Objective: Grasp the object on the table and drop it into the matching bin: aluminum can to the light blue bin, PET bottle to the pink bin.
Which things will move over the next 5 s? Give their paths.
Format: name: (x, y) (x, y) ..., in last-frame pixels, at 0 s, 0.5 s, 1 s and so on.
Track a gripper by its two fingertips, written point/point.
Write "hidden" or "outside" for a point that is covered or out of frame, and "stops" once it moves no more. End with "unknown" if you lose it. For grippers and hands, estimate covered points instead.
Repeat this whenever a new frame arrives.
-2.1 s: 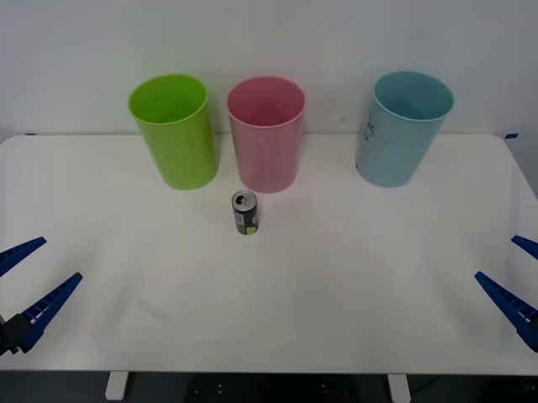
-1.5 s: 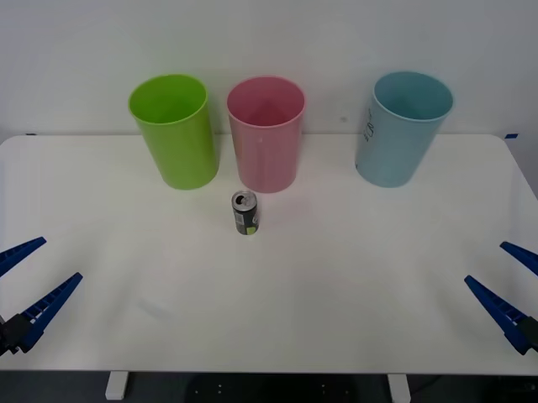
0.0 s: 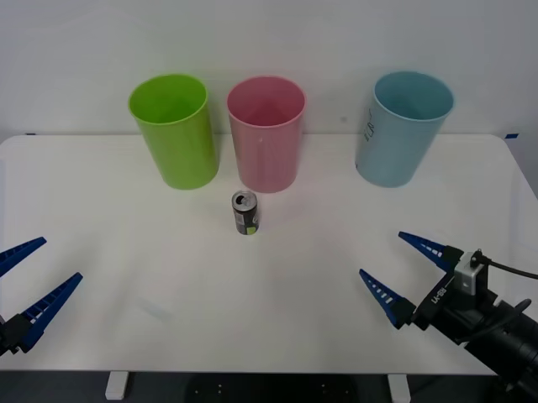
robot's right gripper: (364, 270)/(400, 236) (332, 261)/(370, 232) (305, 254)/(345, 229) (272, 250)/(311, 225) (247, 241)/(286, 217) (240, 230)/(278, 207) (245, 223)/(282, 202) (237, 227)/(273, 204) (231, 222)/(268, 198) (237, 216)/(261, 201) (251, 207)/(251, 207)

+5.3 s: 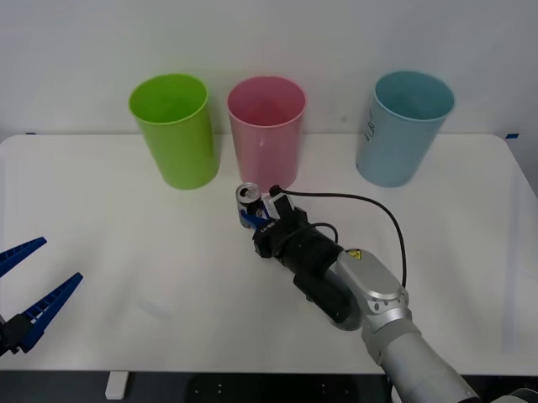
black aluminum can: (250, 206) (246, 201) (278, 204) (322, 190) (377, 139) (413, 91) (433, 57) (444, 51) (444, 54) hidden hidden
robot's right gripper: (249, 207)/(250, 207) (244, 202)/(245, 202) (279, 206)/(280, 206) (323, 193)/(324, 193) (378, 139)/(379, 138) (412, 91)/(413, 91) (432, 58)/(432, 58) (442, 54)/(442, 54) (436, 57)/(449, 55) (419, 60)/(463, 53) (418, 75)/(463, 65)

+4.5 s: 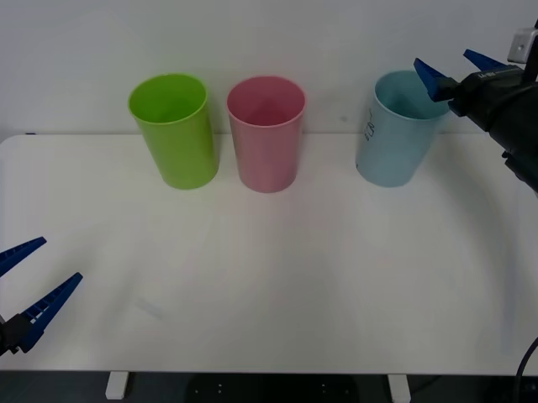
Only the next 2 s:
robot's right gripper: (419, 60)/(463, 53) (418, 77)/(463, 67) (404, 141)/(447, 120) (397, 211)/(435, 172) (421, 284)/(447, 231)

